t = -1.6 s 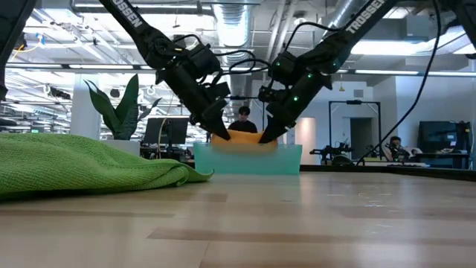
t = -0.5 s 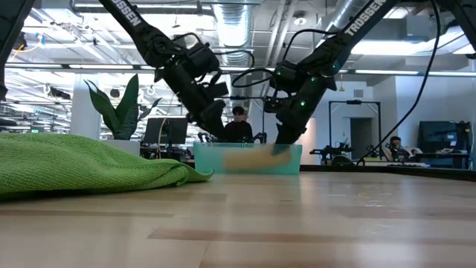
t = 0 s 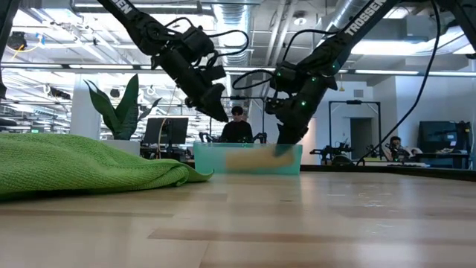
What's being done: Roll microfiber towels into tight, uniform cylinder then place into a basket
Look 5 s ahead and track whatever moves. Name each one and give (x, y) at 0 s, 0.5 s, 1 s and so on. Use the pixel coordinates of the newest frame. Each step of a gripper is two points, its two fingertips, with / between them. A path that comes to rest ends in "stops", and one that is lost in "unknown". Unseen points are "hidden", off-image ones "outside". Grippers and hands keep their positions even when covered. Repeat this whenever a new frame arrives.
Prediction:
robot's left gripper: (223, 120)/(227, 121) (222, 121)/(226, 122) (207, 99)/(210, 99) (191, 75)/(192, 72) (158, 87)/(162, 84) (133, 110)/(142, 110) (120, 142)/(130, 144) (116, 147)/(125, 149) (110, 166)/(119, 168) (109, 175)/(118, 176) (116, 173)/(117, 173)
robot's right gripper: (274, 155)/(275, 156) (275, 149)/(278, 151) (291, 120)/(292, 125) (308, 67)/(305, 78) outside outside (291, 21)/(282, 42) (303, 25)/(292, 49) (306, 24)/(294, 48) (301, 27)/(290, 49) (292, 33)/(286, 55)

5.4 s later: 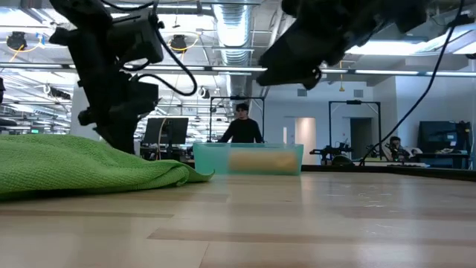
green microfiber towel: (78, 167) (80, 166) (82, 165) (82, 165) (82, 165) (88, 164) (132, 146) (229, 109) (274, 96) (269, 108) (253, 127)
robot's left gripper: (133, 158)/(133, 158) (143, 134)/(143, 134) (134, 133)/(134, 133) (135, 133)/(135, 133) (136, 132)/(136, 132) (143, 124)/(143, 124) (166, 64)/(166, 64) outside outside outside outside
robot's right gripper: (259, 62)/(257, 81) (222, 106)/(233, 123) (203, 157)/(220, 169) (198, 167)/(214, 177) (210, 175)/(213, 177) (216, 170)/(216, 170) (258, 57)/(258, 57) outside outside outside outside

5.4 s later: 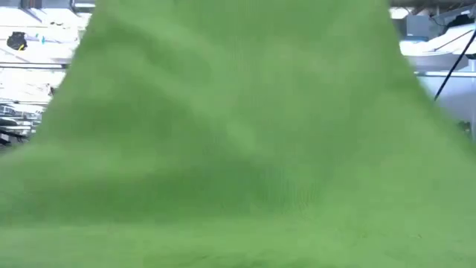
green microfiber towel: (239, 141) (244, 152) (247, 163) (245, 171) (242, 172) (240, 164) (244, 164) (244, 168) (244, 173) (247, 173) (249, 186)
robot's left gripper: outside (158, 55)/(158, 55) (167, 85)/(167, 85) (157, 95)/(157, 95) (136, 88)/(136, 88) (117, 87)/(117, 87) (114, 90)/(114, 90) (96, 140)/(96, 140) (64, 134)/(64, 134) (68, 127)/(67, 126) (84, 130)/(79, 124)
robot's right gripper: outside (353, 52)/(353, 52) (350, 84)/(350, 84) (344, 111)/(344, 111) (360, 120)/(360, 121) (384, 135)/(383, 136) (425, 125)/(424, 126) (432, 131)/(432, 131) (445, 124)/(444, 124) (460, 126)/(458, 127) outside/(475, 116)

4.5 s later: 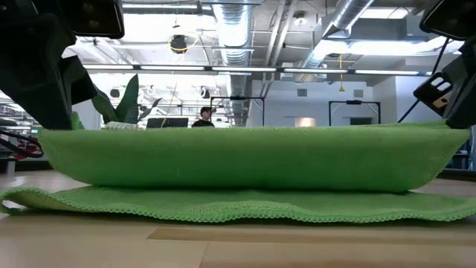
green microfiber towel: (247, 173) (249, 186) (252, 188) (254, 189) (254, 189) (254, 190) (254, 190) (254, 191) (257, 191) (259, 191) (257, 180)
robot's left gripper: (68, 127)/(67, 126) (84, 130)/(79, 124) (154, 114)/(154, 109) (146, 108)/(145, 102) outside (130, 82)/(119, 76) (110, 90)/(91, 80) (121, 128)/(87, 116) (109, 185)/(71, 191) (104, 178)/(77, 182) (103, 167)/(99, 168)
robot's right gripper: (460, 126)/(458, 127) outside/(475, 116) outside outside outside outside outside stops

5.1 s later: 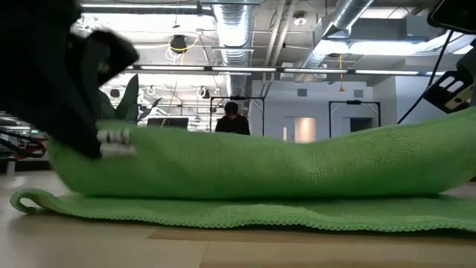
green microfiber towel: (257, 177) (257, 171) (254, 175) (252, 184) (249, 199) (249, 199) (249, 199) (248, 199) (245, 193) (243, 188) (242, 186)
robot's left gripper: (109, 147)/(108, 147) (104, 124)/(104, 124) (95, 127)/(95, 128) (93, 128)/(79, 129) (124, 102)/(106, 100) (184, 89)/(183, 90) (192, 128)/(192, 128) (174, 181)/(174, 181) (189, 172)/(189, 172) (223, 152)/(223, 152) (192, 152)/(192, 152)
robot's right gripper: outside outside outside outside outside (377, 26)/(365, 46) outside/(335, 9) outside/(341, 7) (335, 12)/(328, 26) (336, 14)/(330, 27) (328, 62)/(324, 73)

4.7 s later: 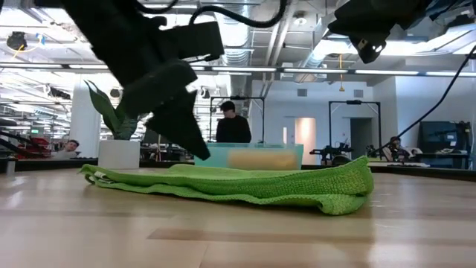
green microfiber towel: (242, 186) (242, 186) (242, 186) (264, 188) (291, 191) (318, 193) (316, 191) (306, 188) (298, 186) stops
robot's left gripper: (211, 152)/(211, 152) (168, 153)/(168, 153) (149, 159)/(149, 159) (153, 158)/(153, 158) (160, 143)/(160, 143) (149, 150)/(149, 150) (187, 147)/(187, 147) (194, 180)/(194, 180) (215, 175)/(215, 175) (246, 129)/(246, 129) (220, 163)/(220, 163)
robot's right gripper: (336, 14)/(330, 28) (313, 68)/(308, 78) (291, 151)/(290, 154) (298, 180)/(297, 180) (326, 192)/(326, 192) (347, 189)/(347, 189) (352, 141)/(351, 142) (384, 76)/(382, 77) (380, 75)/(379, 76) (382, 76)/(381, 77) (373, 75)/(372, 76)

